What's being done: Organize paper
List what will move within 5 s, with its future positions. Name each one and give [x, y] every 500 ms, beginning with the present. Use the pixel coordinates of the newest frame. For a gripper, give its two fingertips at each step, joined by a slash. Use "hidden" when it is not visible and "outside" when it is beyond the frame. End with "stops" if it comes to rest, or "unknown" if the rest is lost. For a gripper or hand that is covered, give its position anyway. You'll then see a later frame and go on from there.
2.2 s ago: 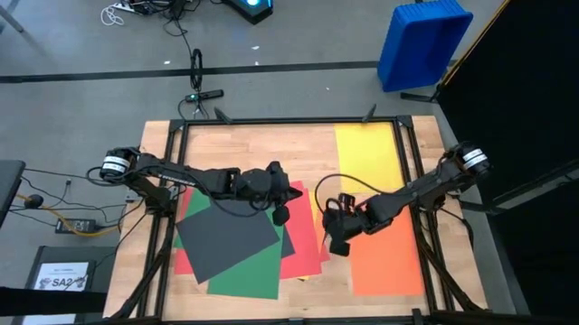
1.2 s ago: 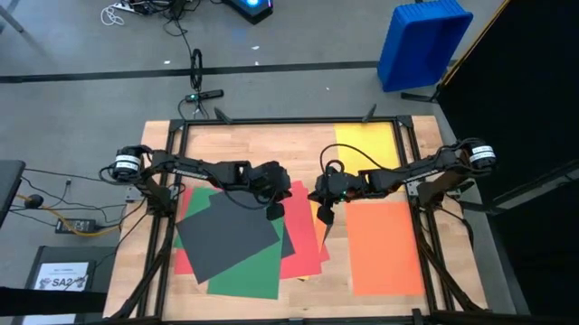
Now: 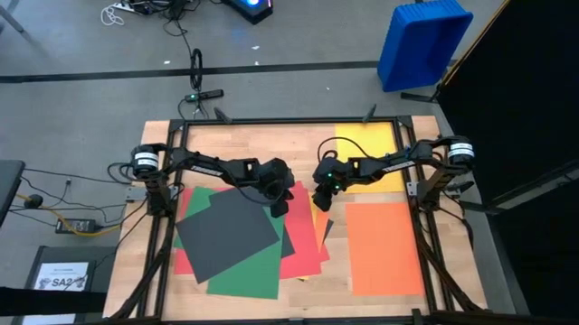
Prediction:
robot's left gripper: [294, 197]/[294, 197] [290, 210]/[290, 210] [290, 215]/[290, 215] stops
robot's right gripper: [313, 197]/[316, 192] [316, 202]/[320, 193] [314, 209]/[318, 201] [314, 222]/[316, 215] [314, 228]/[315, 221] [311, 224]/[314, 218] [313, 223]/[315, 218] [315, 226]/[318, 221] [316, 228]/[318, 222] [312, 218]/[315, 214] [310, 211]/[313, 207]

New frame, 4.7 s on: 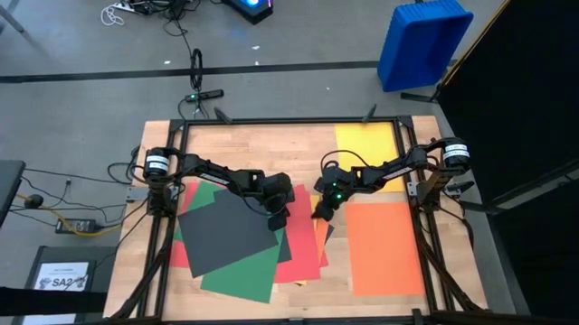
robot's left gripper: [289, 216]/[289, 216] [290, 216]/[290, 216] [293, 218]/[293, 218] [299, 207]/[299, 207] [289, 183]/[289, 187] [290, 181]/[289, 188] [290, 187]/[289, 194] [289, 188]/[287, 195] [288, 181]/[287, 188] [287, 180]/[286, 186] [287, 185]/[286, 188]
robot's right gripper: [311, 217]/[315, 212] [311, 209]/[312, 208] [311, 207]/[311, 207] [311, 204]/[311, 204] [310, 207]/[310, 207] [306, 205]/[306, 205] [306, 205]/[306, 205] [305, 197]/[305, 197] stops

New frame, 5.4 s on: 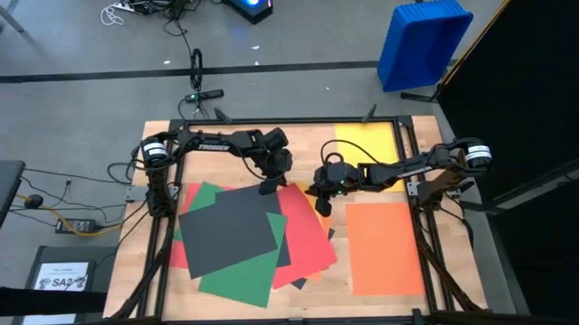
yellow paper sheet: [286, 227] [288, 220] [290, 214] [290, 214] [290, 214] [290, 214] [290, 214] [290, 213] [290, 214] [288, 217] [287, 220]
red paper sheet: [287, 234] [289, 228] [292, 222] [292, 222] [292, 222] [292, 222] [291, 220] [290, 219] [292, 222] [291, 225] [289, 229]
robot's left gripper: [286, 186]/[286, 186] [293, 172]/[293, 172] [288, 170]/[288, 170] [296, 164]/[295, 168] [291, 169]/[289, 175] [290, 171]/[289, 174] [284, 174]/[284, 174] stops
robot's right gripper: [305, 192]/[305, 192] [306, 184]/[306, 184] [307, 179]/[307, 179] [307, 180]/[307, 180] [307, 181]/[307, 181] [307, 182]/[307, 182] [307, 182]/[307, 182] [309, 184]/[311, 179] [307, 184]/[307, 182] [303, 189]/[303, 189] [303, 196]/[303, 196]

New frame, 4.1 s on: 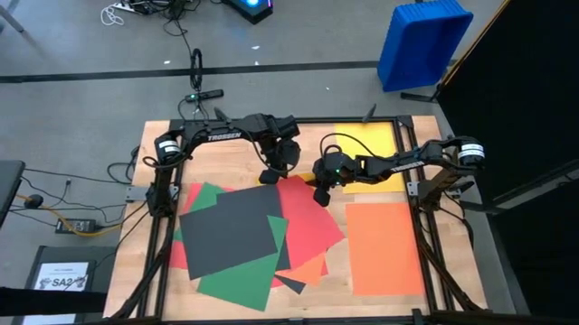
yellow paper sheet: [289, 215] [288, 218] [287, 220] [286, 222] [286, 221] [286, 221] [286, 221] [289, 218] [298, 203] [307, 191] [312, 184]
robot's left gripper: [286, 178]/[286, 178] [285, 176]/[285, 176] [289, 177]/[289, 177] [299, 168]/[298, 170] [306, 174]/[303, 182] [306, 178]/[304, 185] [306, 189]/[306, 189] [306, 181]/[306, 181] [308, 169]/[308, 169] [312, 160]/[312, 160] [314, 149]/[314, 149]
robot's right gripper: [306, 183]/[306, 182] [303, 192]/[303, 192] [303, 196]/[303, 196] [303, 196]/[303, 196] [302, 194]/[302, 194] [301, 194]/[301, 194] [302, 194]/[302, 194] [303, 195]/[303, 192] [312, 195]/[314, 184] [315, 186]/[317, 180] [317, 179]/[317, 179]

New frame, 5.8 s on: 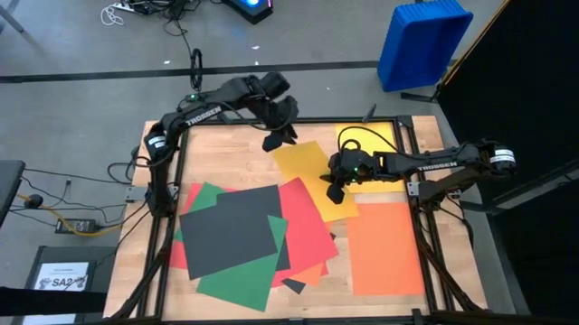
yellow paper sheet: [315, 181] [317, 181] [316, 180] [316, 179] [315, 172] [319, 162] [337, 154] [358, 155] [372, 157] [368, 162] [371, 161]
robot's left gripper: [295, 138]/[294, 143] [272, 123]/[273, 126] [265, 156]/[269, 161] [282, 155]/[286, 163] [287, 163]/[288, 166] [294, 148]/[294, 148] [315, 135]/[315, 135] [317, 134]/[317, 134] [318, 133]/[318, 133] [319, 136]/[319, 136] [319, 140]/[319, 140]
robot's right gripper: [320, 177]/[320, 177] [321, 176]/[321, 176] [320, 176]/[320, 176] [319, 176]/[319, 176] [320, 169]/[320, 169] [327, 156]/[327, 156] [349, 144]/[349, 144] [368, 142]/[368, 142] [379, 142]/[379, 142] [375, 149]/[375, 149] [380, 147]/[380, 147]

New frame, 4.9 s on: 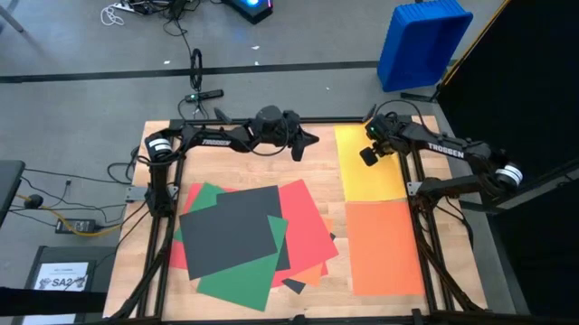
robot's right gripper: [379, 147]/[379, 147] [382, 147]/[384, 146] [380, 149]/[387, 144] [379, 150]/[391, 141] [365, 144]/[374, 137] [331, 151]/[331, 150] [326, 153]/[326, 153] [334, 146]/[334, 146] [337, 142]/[337, 142] [338, 137]/[338, 137] [352, 160]/[352, 160]

